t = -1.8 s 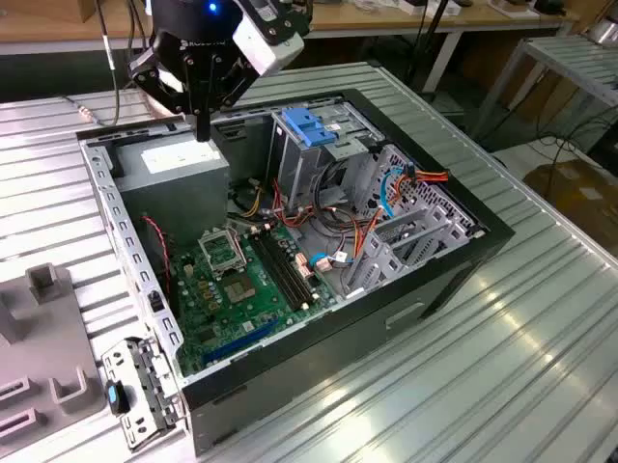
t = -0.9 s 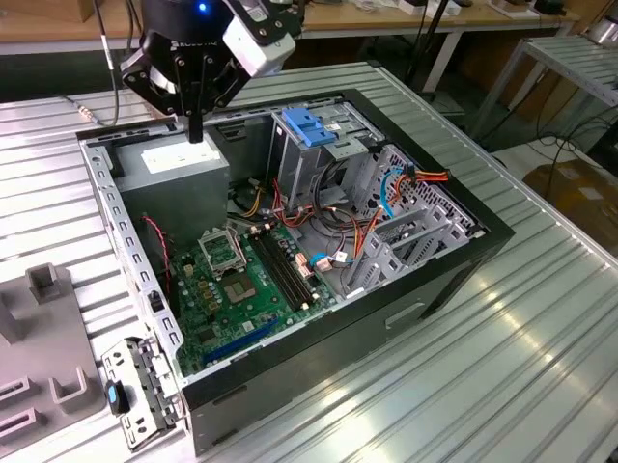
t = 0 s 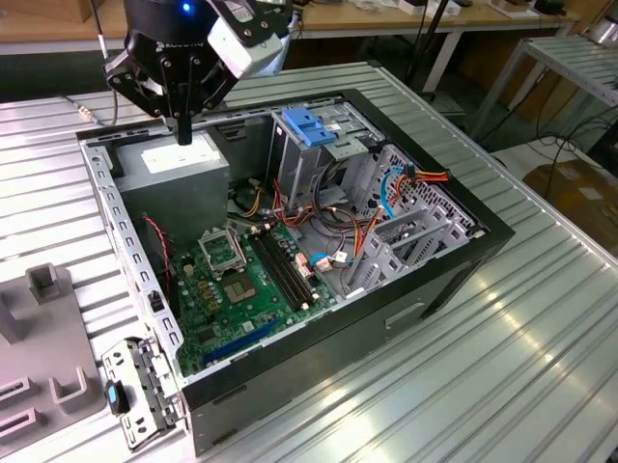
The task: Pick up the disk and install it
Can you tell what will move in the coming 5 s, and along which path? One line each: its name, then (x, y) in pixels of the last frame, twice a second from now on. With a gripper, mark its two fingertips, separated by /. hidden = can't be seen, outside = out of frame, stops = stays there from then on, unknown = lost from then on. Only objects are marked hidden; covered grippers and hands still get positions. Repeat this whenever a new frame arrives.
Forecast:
gripper: (187, 143)/(186, 143) (179, 145)/(179, 145) (172, 146)/(172, 146) (164, 146)/(163, 146) (157, 145)/(157, 145) (150, 145)/(149, 145) (140, 146)/(139, 146) (129, 148)/(128, 148) (120, 150)/(119, 150) (111, 151)/(111, 151) (100, 152)/(99, 153)

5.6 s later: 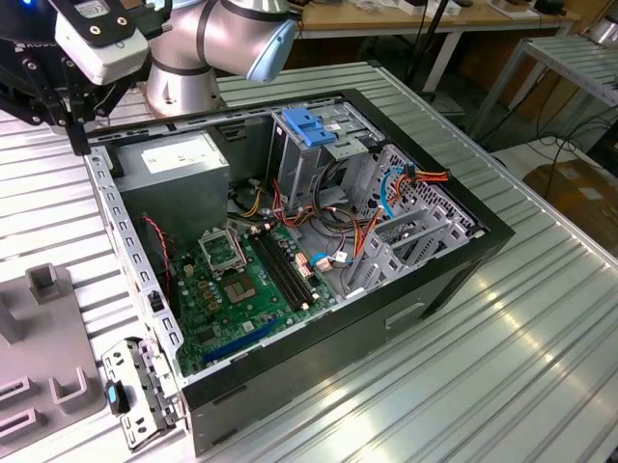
gripper: (87, 154)/(86, 154) (76, 156)/(76, 156) (64, 158)/(63, 158) (52, 159)/(52, 160) (43, 161)/(42, 161) (30, 163)/(30, 163) (23, 164)/(22, 164) (15, 165)/(15, 165) (8, 166)/(8, 167) (1, 168)/(0, 168) outside

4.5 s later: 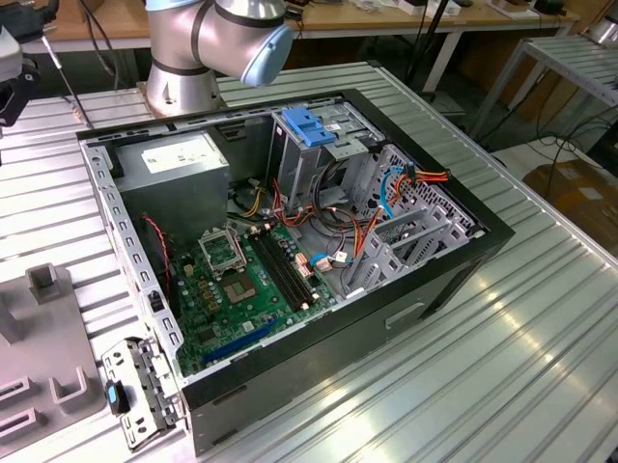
gripper: (1, 168)/(0, 168) outside outside outside outside outside outside outside outside outside outside

